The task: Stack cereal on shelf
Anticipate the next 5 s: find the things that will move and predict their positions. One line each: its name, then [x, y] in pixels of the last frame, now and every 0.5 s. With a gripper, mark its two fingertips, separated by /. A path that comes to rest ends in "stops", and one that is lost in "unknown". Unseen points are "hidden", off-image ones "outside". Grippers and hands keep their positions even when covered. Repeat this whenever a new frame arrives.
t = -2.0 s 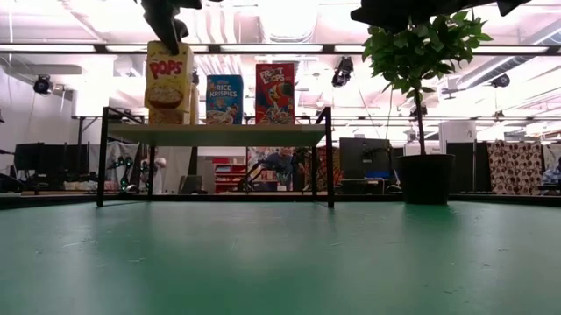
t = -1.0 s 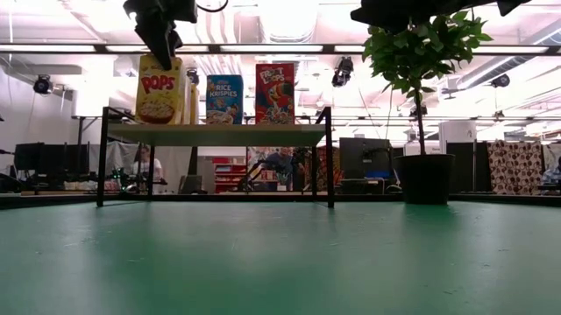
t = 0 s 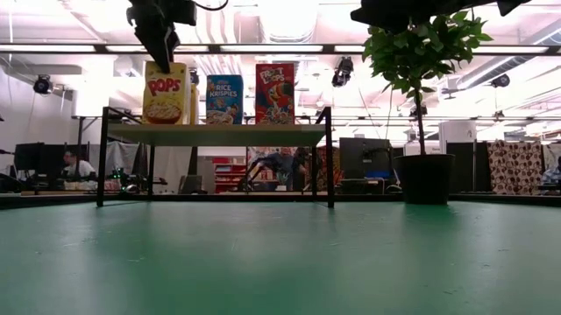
robot's left gripper: [173, 77]/[168, 74] [174, 64]/[171, 60] [209, 50]/[209, 45] [201, 68]/[201, 67] [190, 72]/[190, 71] [189, 72]/[189, 71] [190, 51]/[190, 49] outside outside outside outside
robot's right gripper: [362, 4]/[351, 15] [362, 4]/[351, 15] [362, 4]/[351, 15] [362, 4]/[351, 15] [362, 4]/[351, 15] [362, 4]/[351, 15] [362, 4]/[351, 15] [362, 4]/[351, 15] [362, 2]/[351, 13] outside/[349, 3] outside/[349, 0]

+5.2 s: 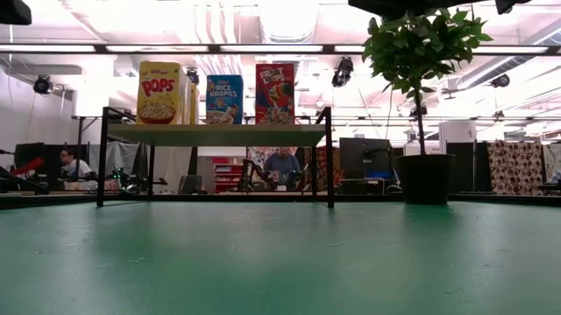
blue Rice Krispies box: hidden hidden hidden [74, 45] [158, 36] [204, 38] [208, 41] [213, 47] [216, 64] [217, 78] [218, 85]
robot's left gripper: outside outside outside [48, 31]/[22, 12] outside [201, 19]/[199, 11] [207, 21]/[205, 16] [215, 22]/[211, 18] [218, 47]/[216, 44] [224, 64]/[222, 61] [224, 68]/[223, 65]

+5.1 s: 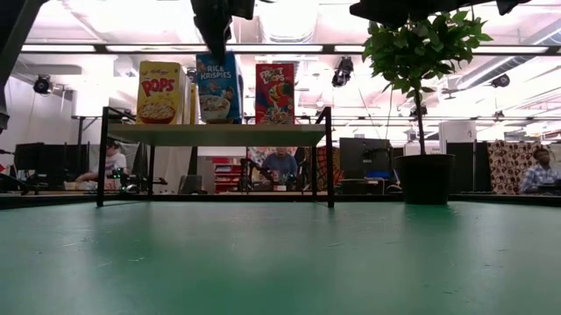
robot's left gripper: [224, 68]/[222, 65] [219, 80]/[217, 77] [224, 78]/[222, 76] [226, 79]/[223, 76] [227, 73]/[224, 70] [220, 51]/[218, 45] [204, 12]/outside [181, 21]/[172, 7] [158, 40]/[148, 28] [147, 53]/[133, 38] [126, 59]/[114, 52]
robot's right gripper: outside/[350, 10] outside/[350, 10] outside/[350, 10] [361, 0]/[350, 11] [361, 0]/[350, 11] [362, 2]/[351, 12] [364, 8]/[352, 18] [366, 16]/[354, 24] [389, 11]/[374, 20] [416, 13]/[400, 26] [432, 29]/[415, 43]

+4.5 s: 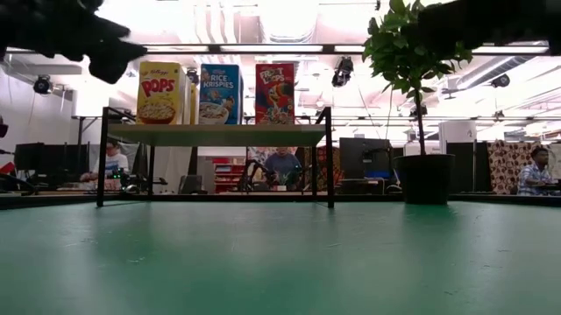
robot's left gripper: [147, 53]/[133, 38] [126, 59]/[114, 52] [107, 65]/[107, 64] [67, 47]/[67, 47] [71, 67]/[71, 67] [106, 68]/[106, 68] [108, 51]/[108, 51] stops
robot's right gripper: [416, 13]/[400, 26] [432, 29]/[415, 43] [446, 31]/[427, 44] [455, 34]/[436, 46] [459, 40]/[439, 50] [448, 60]/[433, 68] [440, 71]/[429, 76] stops

